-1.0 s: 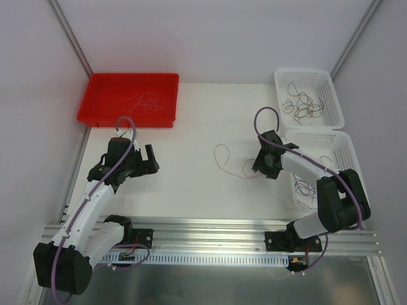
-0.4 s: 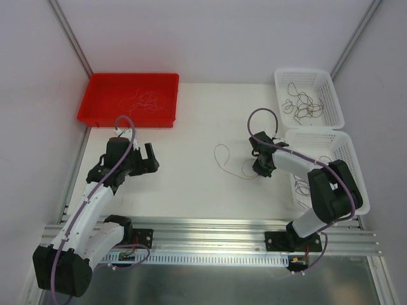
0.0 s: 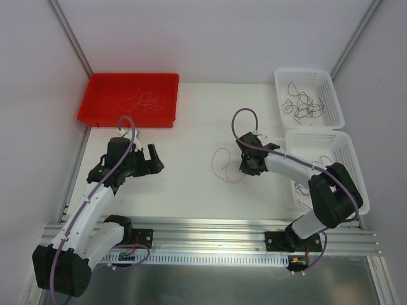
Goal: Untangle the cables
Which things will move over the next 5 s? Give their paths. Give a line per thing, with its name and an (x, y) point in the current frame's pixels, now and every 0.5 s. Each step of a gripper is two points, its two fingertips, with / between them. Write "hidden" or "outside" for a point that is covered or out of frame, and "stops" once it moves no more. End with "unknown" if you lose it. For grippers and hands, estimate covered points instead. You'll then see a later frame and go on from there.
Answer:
thin pink cable: (228, 166) (213, 163) (198, 180) (195, 183) (182, 162) (159, 120) (135, 77) (129, 94) (128, 102) stops
robot's left gripper: (143, 168)/(163, 165) (165, 162)/(183, 160) (183, 159)/(198, 158) (196, 159)/(199, 159) (197, 155)/(197, 155) (179, 85)/(180, 85) (134, 24)/(135, 23) (127, 95)/(143, 84) (114, 104)/(132, 93) (97, 136)/(122, 127) (85, 187)/(112, 181)
robot's right gripper: (246, 172)/(246, 172) (221, 155)/(221, 155) (208, 162)/(208, 162) (202, 163)/(202, 163) (199, 167)/(208, 160) (223, 163)/(243, 150) (234, 169)/(254, 157) (235, 172)/(256, 160) (244, 169)/(267, 161) (274, 170)/(300, 168) (317, 184)/(340, 186)

